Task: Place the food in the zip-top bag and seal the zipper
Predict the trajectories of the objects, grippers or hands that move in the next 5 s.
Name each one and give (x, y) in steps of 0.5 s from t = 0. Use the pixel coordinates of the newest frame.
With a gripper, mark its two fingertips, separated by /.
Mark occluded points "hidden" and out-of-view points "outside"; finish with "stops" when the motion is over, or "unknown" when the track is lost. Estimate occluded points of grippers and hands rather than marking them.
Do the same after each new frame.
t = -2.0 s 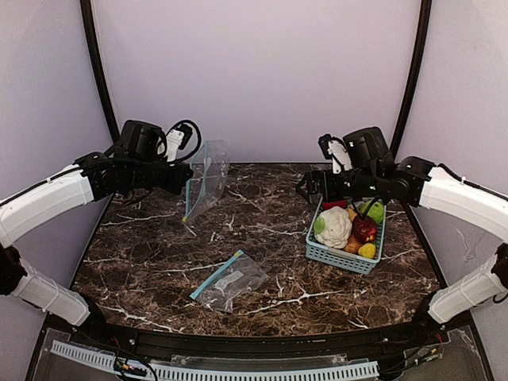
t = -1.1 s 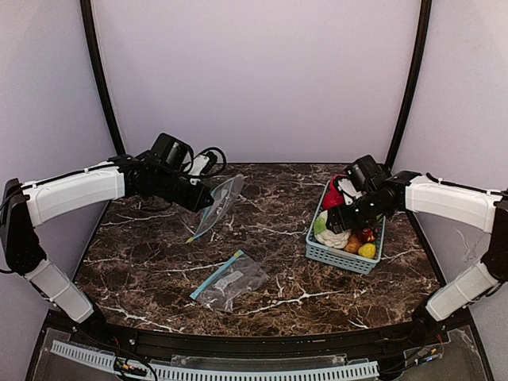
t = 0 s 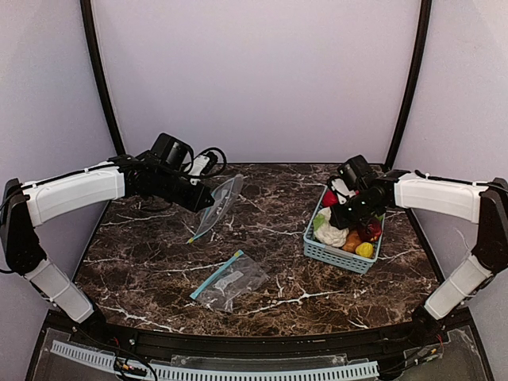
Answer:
white cauliflower with green leaves: (331, 227) (332, 212) (311, 202) (290, 193) (266, 200) (254, 207) (258, 208) (263, 205) (258, 197) (254, 184) (273, 191)
large clear zip-top bag with blue zipper: (218, 206) (220, 207) (237, 215) (253, 222) (258, 225) (259, 226) (259, 227) (260, 227) (260, 228) (258, 229) (251, 221)
robot's left gripper: (213, 202)/(213, 203) (216, 202)/(217, 202) (242, 187)/(243, 187) (244, 212)/(244, 211) (244, 212)/(245, 212) (245, 213)/(246, 213) (243, 217)/(243, 217) (243, 217)/(243, 217) (245, 212)/(246, 212) (246, 214)/(246, 214) (238, 208)/(238, 208)
robot's right gripper: (333, 222)/(340, 220) (339, 203)/(346, 201) (339, 173)/(343, 172) (303, 185)/(306, 181) (269, 197)/(271, 193) (256, 206)/(258, 203) (262, 205)/(266, 202) (270, 206)/(275, 203) (265, 193)/(270, 191) (261, 180)/(263, 178) (283, 186)/(286, 184)

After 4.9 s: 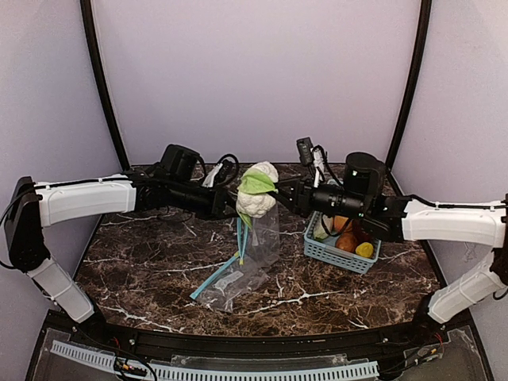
white cauliflower with green leaves: (257, 191) (310, 199) (338, 230) stops
large clear zip-top bag with blue zipper: (257, 229) (239, 206) (235, 206) (240, 201) (240, 197) (241, 197) (241, 202) (240, 209) (239, 215) (238, 219) (239, 222)
robot's left gripper: (242, 212)/(242, 212) (232, 200)/(232, 200) (229, 199)/(229, 199) (232, 194)/(233, 194) (237, 185)/(237, 184) (238, 182)/(238, 182) (238, 183)/(238, 183) (225, 214)/(226, 214) (205, 221)/(225, 222) (177, 204)/(206, 209) (191, 194)/(218, 205)
robot's right gripper: (267, 188)/(270, 186) (324, 193)/(330, 192) (339, 223)/(355, 222) (328, 195)/(358, 194) (270, 201)/(299, 196) (251, 201)/(270, 196) (252, 203)/(260, 201) (262, 196)/(263, 196) (256, 212)/(257, 212) (255, 220)/(256, 220) (253, 223)/(254, 223)

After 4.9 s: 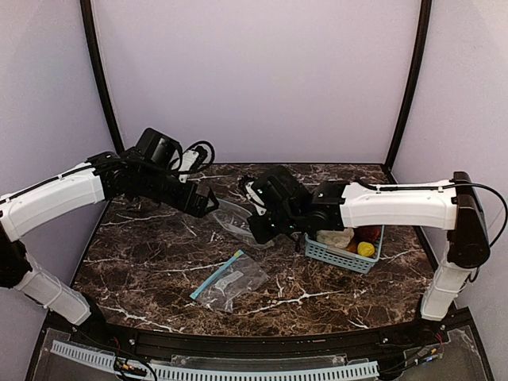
white cauliflower with green leaves: (334, 229) (334, 229) (334, 229) (334, 229) (334, 229) (334, 229) (334, 229) (333, 229) (332, 229) (330, 227) (323, 210)
large clear zip-top bag with blue zipper: (240, 221) (237, 223) (235, 222) (234, 221) (231, 219) (228, 212) stops
robot's left gripper: (190, 195)/(217, 205) (198, 194)/(218, 206) (200, 197)/(213, 207) (203, 199)/(210, 205) (207, 202)/(208, 203) (207, 197)/(207, 197) (202, 201)/(202, 202) stops
robot's right gripper: (253, 223)/(254, 223) (252, 223)/(252, 223) (251, 222)/(251, 222) (250, 224)/(251, 223) (250, 222)/(254, 220) (252, 213)/(277, 200) (323, 214)/(353, 210) (334, 223)/(355, 221) (332, 224)/(348, 223) (334, 223)/(343, 223) (341, 217)/(349, 217)

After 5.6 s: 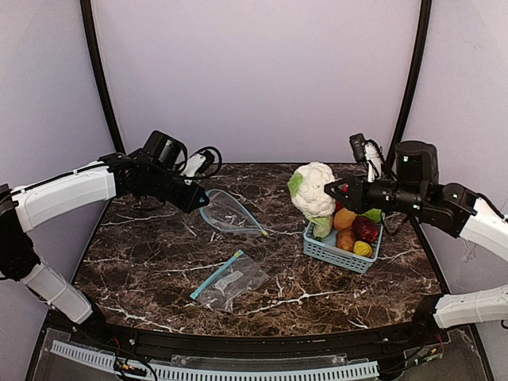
white cauliflower with green leaves: (314, 191) (241, 214) (219, 211) (222, 209) (230, 209) (224, 223) (212, 244) (210, 266) (209, 275) stops
large clear zip-top bag with blue zipper: (229, 214) (230, 215) (231, 220) (229, 219) (226, 219) (218, 209) (209, 195) (210, 198) (203, 196) (202, 192) (202, 191)
robot's left gripper: (208, 202)/(208, 202) (210, 203)/(211, 204) (214, 206)/(215, 206) (217, 208)/(217, 208) (218, 209)/(218, 209) (216, 207)/(216, 208) (217, 202)/(217, 203) (204, 195)/(205, 196) (190, 188)/(190, 188) (185, 183)/(186, 183) (186, 183)/(187, 183)
robot's right gripper: (325, 188)/(330, 187) (249, 211)/(252, 207) (232, 210)/(234, 205) (236, 208)/(239, 203) (246, 212)/(249, 208) (245, 221)/(248, 216) (252, 229)/(252, 229) (232, 238)/(247, 215) (204, 278)/(214, 246) (204, 291)/(209, 262) (205, 274)/(206, 272)

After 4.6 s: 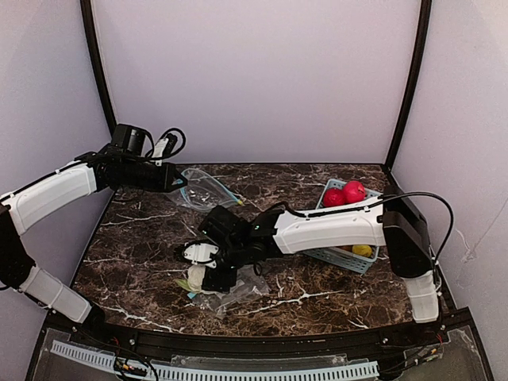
white cauliflower with green leaves: (207, 275) (206, 275) (221, 234) (229, 224) (236, 223) (240, 221) (237, 219) (232, 222) (228, 227) (226, 228) (224, 227)
large clear zip-top bag with blue zipper: (202, 191) (202, 191) (205, 191) (213, 201) (222, 214) (225, 218) (221, 216) (219, 217) stops
robot's left gripper: (186, 182)/(186, 182) (187, 183)/(187, 183) (189, 184)/(190, 184) (214, 203)/(214, 203) (219, 208)/(220, 208) (221, 212)/(221, 212) (225, 215)/(225, 215) (230, 218)/(230, 218) (221, 215)/(221, 215) (221, 215)/(221, 215) (218, 211)/(219, 211)
robot's right gripper: (204, 290)/(209, 263) (206, 273)/(206, 272) (226, 234)/(227, 232) (234, 203)/(235, 202) (243, 210)/(244, 209) (250, 215)/(251, 214) (240, 208)/(241, 208) (232, 211)/(238, 210) (233, 214)/(256, 210) (235, 228)/(257, 224) (244, 225)/(256, 223)

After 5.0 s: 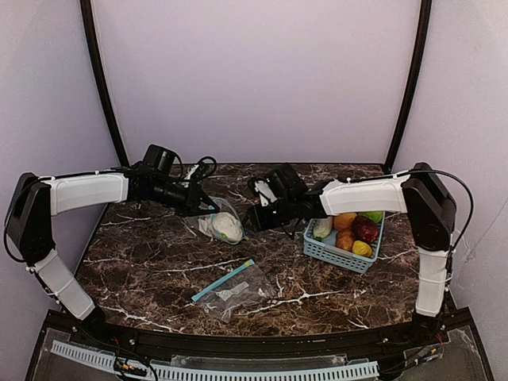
white cauliflower with green leaves: (224, 227) (222, 227) (223, 224) (236, 226) (246, 241) (246, 242) (247, 240) (249, 234) (246, 234) (242, 235) (240, 233)
large clear zip-top bag with blue zipper: (219, 221) (218, 220) (219, 218) (230, 220) (238, 233) (240, 233) (240, 232) (240, 227) (238, 226) (235, 226) (232, 226)
robot's left gripper: (218, 210)/(218, 210) (218, 210)/(218, 210) (217, 210)/(217, 210) (209, 201)/(210, 201) (219, 214)/(219, 214) (220, 215)/(221, 215) (221, 214)/(221, 214) (208, 210)/(209, 210) stops
robot's right gripper: (243, 224)/(255, 222) (234, 217)/(245, 214) (237, 217)/(237, 217) (238, 205)/(239, 205) (257, 230)/(267, 225) (234, 226)/(265, 217) (236, 235)/(267, 225) (248, 231)/(279, 222) (245, 231)/(276, 220) (231, 208)/(261, 195) (285, 200)/(316, 193)

